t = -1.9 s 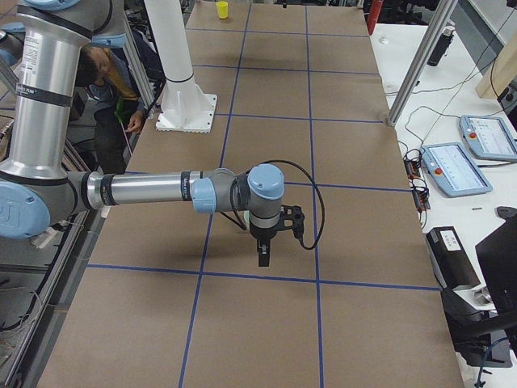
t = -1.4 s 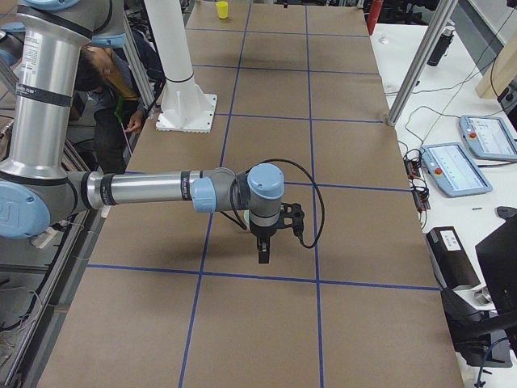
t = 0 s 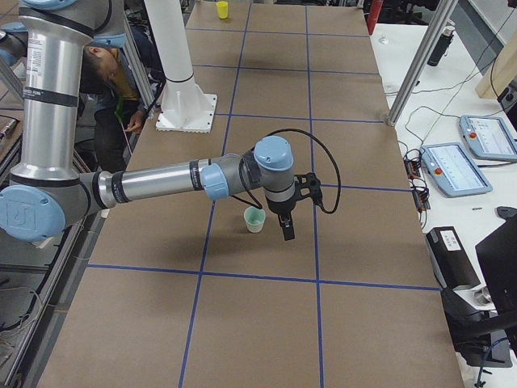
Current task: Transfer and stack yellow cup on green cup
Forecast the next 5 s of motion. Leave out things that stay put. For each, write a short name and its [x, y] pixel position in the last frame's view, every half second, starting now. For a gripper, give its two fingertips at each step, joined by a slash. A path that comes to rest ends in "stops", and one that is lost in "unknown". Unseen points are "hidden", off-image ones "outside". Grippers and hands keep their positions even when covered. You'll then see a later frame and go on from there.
right gripper: [289, 239]/[288, 230] [287, 244]/[286, 234] [286, 248]/[284, 238] [283, 250]/[282, 239] [281, 251]/[280, 240] [278, 253]/[276, 242] [276, 254]/[274, 243] [277, 254]/[275, 243] stops

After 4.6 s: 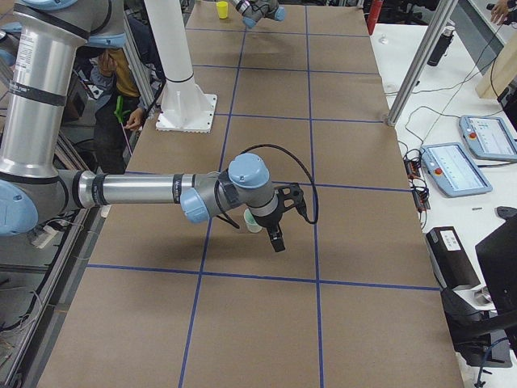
left gripper: [231, 2]/[235, 0] [227, 3]/[232, 1] [223, 4]/[228, 1] [221, 6]/[226, 2] [219, 8]/[224, 4] [218, 10]/[222, 5] [217, 10]/[221, 5] [216, 10]/[221, 5] outside outside outside

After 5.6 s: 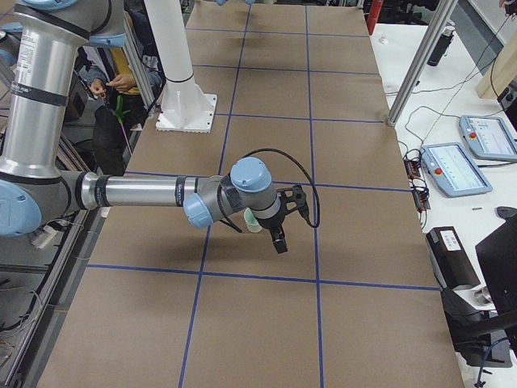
yellow cup: hidden hidden hidden hidden hidden [310, 4] [306, 9] [301, 15] [295, 28] [284, 52] hidden
right gripper: [282, 252]/[280, 242] [284, 256]/[283, 245] [287, 259]/[285, 247] [286, 260]/[284, 248] [285, 260]/[283, 249] [284, 261]/[283, 250] [285, 258]/[283, 247] [285, 255]/[283, 245] [290, 240]/[288, 230] [302, 206]/[301, 197] [301, 165]/[301, 158]
left gripper: outside outside outside outside outside [306, 6]/[312, 1] [301, 11]/[310, 6] [296, 17]/[308, 11] [288, 30]/[302, 24] [275, 51]/[292, 49] [275, 60]/[292, 59]

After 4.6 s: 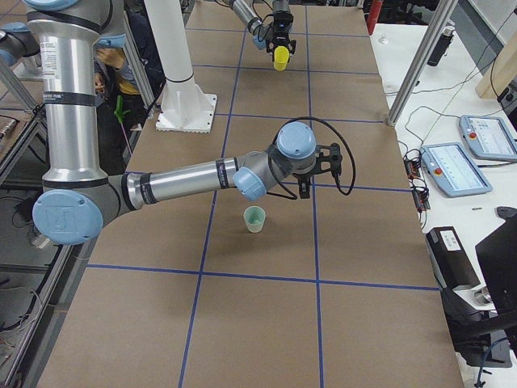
yellow cup: [281, 58] hidden hidden hidden hidden [282, 77] [281, 76] [279, 76] [278, 76] [278, 78] [288, 89]
right gripper: [305, 198]/[304, 189] [300, 155]/[300, 148] [296, 113]/[296, 106] [291, 93]/[291, 87] [284, 91]/[285, 85] [279, 89]/[280, 83] [278, 88]/[280, 82] [277, 86]/[279, 81] [278, 85]/[279, 80] [280, 85]/[281, 81] [289, 97]/[290, 92]
left gripper: [272, 57]/[290, 55] [275, 62]/[292, 60] [278, 67]/[295, 65] [278, 69]/[294, 68] [276, 71]/[292, 70] [274, 72]/[290, 71] [273, 72]/[289, 71] [271, 71]/[288, 70] [270, 71]/[288, 70] [269, 71]/[289, 70] [272, 68]/[292, 66]

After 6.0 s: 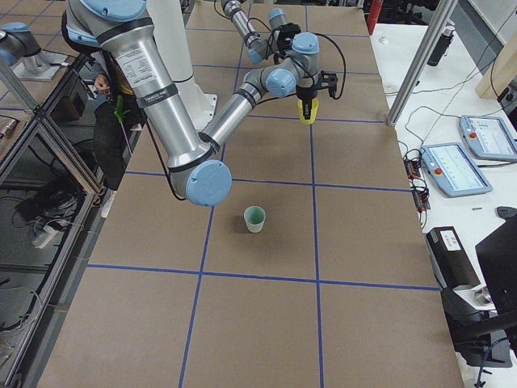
yellow cup: [308, 111] [311, 124] [315, 138] [317, 150] [317, 159] [311, 168] [301, 177] [285, 189] [265, 203] [262, 207] [259, 211]
right gripper: [307, 119]/[308, 113] [311, 133]/[311, 127] [314, 147]/[315, 141] [317, 159]/[317, 153] [316, 168]/[317, 162] [310, 177]/[310, 170] [300, 186]/[301, 179] [284, 200]/[284, 192] [261, 217]/[263, 208] [259, 221]/[260, 213] [258, 225]/[258, 216]
left gripper: [278, 61]/[298, 58] [294, 55]/[311, 50] [311, 50]/[325, 43] [322, 41]/[333, 33] [320, 26]/[327, 18] outside outside outside outside outside outside

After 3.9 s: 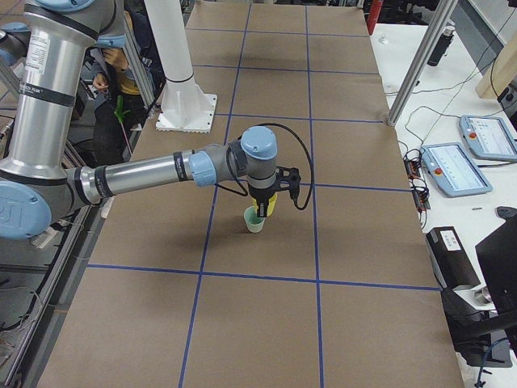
yellow cup: [265, 202] [262, 206] [259, 210] [258, 212] [256, 214] [254, 217] [254, 217] [254, 217] [254, 217] hidden hidden
right gripper: [262, 217]/[263, 208] [260, 221]/[261, 212] [258, 225]/[258, 216] [257, 227]/[258, 218] [256, 228]/[257, 219] [256, 229]/[257, 220] [261, 238]/[261, 228] [265, 246]/[266, 235] [268, 257]/[269, 246] [268, 272]/[269, 260] [268, 286]/[269, 274]

